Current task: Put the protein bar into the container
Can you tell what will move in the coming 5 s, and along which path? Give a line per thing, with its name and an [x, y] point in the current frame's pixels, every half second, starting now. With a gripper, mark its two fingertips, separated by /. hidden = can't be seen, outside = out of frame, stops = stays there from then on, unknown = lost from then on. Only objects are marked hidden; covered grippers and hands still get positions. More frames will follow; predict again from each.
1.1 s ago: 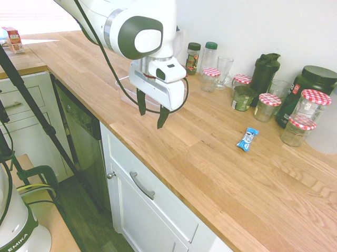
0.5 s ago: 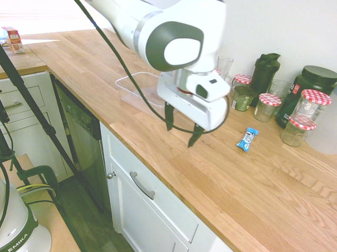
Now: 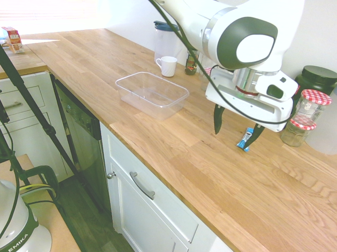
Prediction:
blue wrapped protein bar: [247, 139] [247, 139] [247, 139] [247, 139] [247, 139] [247, 139] [247, 140] [250, 132] [240, 113] [206, 91] [183, 85]
gripper: [246, 146]/[221, 132] [257, 145]/[232, 133] [261, 144]/[237, 134] [260, 142]/[237, 133] [263, 139]/[240, 129] [261, 142]/[240, 133] [255, 142]/[242, 136] [251, 140]/[247, 139] [247, 112]/[242, 110] [202, 90]/[198, 89] [175, 80]/[171, 80]

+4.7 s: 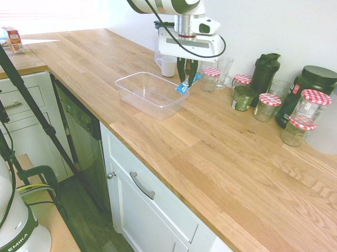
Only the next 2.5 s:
blue wrapped protein bar: [188, 83] [179, 86] [169, 89] [162, 92] [162, 97] [162, 99]
gripper: [187, 84]/[183, 83] [170, 81]/[166, 81] [164, 87]/[161, 87] [163, 93]/[159, 92] [164, 97]/[160, 97] [166, 98]/[160, 98]

